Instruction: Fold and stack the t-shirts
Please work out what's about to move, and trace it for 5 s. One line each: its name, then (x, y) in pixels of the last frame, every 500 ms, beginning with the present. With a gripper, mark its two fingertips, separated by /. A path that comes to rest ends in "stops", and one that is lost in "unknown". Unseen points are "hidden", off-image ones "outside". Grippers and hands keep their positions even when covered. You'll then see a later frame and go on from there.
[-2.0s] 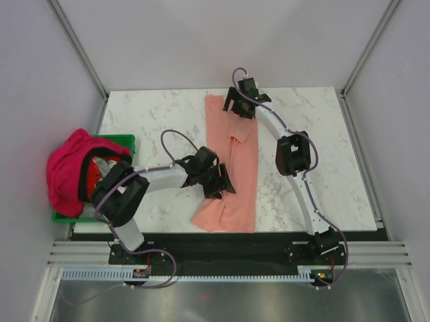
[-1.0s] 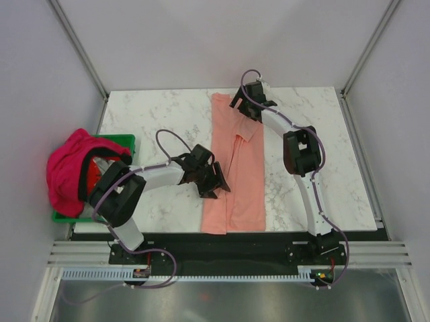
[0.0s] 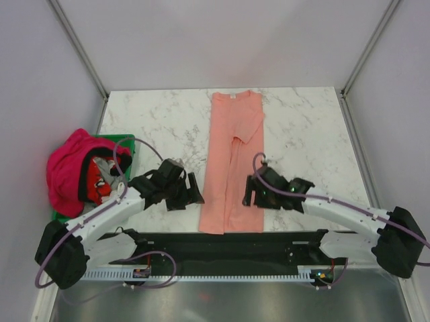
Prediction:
salmon pink t-shirt: (234, 163) (234, 163) (234, 163) (235, 156) (236, 141) (237, 137) stops
robot's left gripper: (186, 206)/(203, 201) (183, 226)/(198, 221) (194, 229)/(205, 225) (204, 221)/(204, 221) (220, 162)/(220, 162) (217, 143)/(217, 143) (215, 137)/(220, 134) (198, 145)/(210, 140) (198, 182)/(207, 178) (203, 181)/(210, 178) (206, 179)/(211, 177)
robot's right gripper: (243, 201)/(262, 203) (254, 227)/(270, 230) (259, 226)/(259, 226) (260, 222)/(260, 222) (257, 164)/(257, 164) (260, 149)/(260, 149) (257, 137)/(267, 140) (262, 143)/(280, 150) (257, 173)/(269, 177) (257, 173)/(268, 177) (262, 176)/(265, 178)

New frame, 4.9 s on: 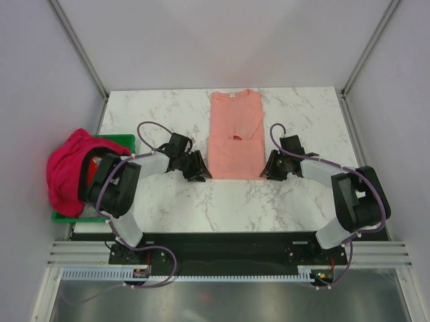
salmon pink t-shirt: (237, 136) (237, 137) (236, 151) (238, 161) (236, 158) (234, 152) (234, 152) (257, 139) (283, 120) (305, 107) (310, 105)
robot's left gripper: (205, 180)/(211, 177) (211, 176)/(211, 176) (206, 176)/(206, 176) (206, 165)/(206, 165) (204, 135)/(204, 135) (196, 126)/(211, 116) (178, 151)/(195, 144) (158, 179)/(177, 174) (148, 176)/(168, 171) stops
robot's right gripper: (261, 176)/(266, 178) (263, 178)/(263, 178) (273, 174)/(273, 174) (274, 162)/(274, 162) (262, 137)/(262, 137) (255, 125)/(273, 133) (253, 138)/(266, 143) (266, 139)/(266, 139) (305, 103)/(305, 103) (328, 91)/(329, 91) (324, 85)/(342, 92)

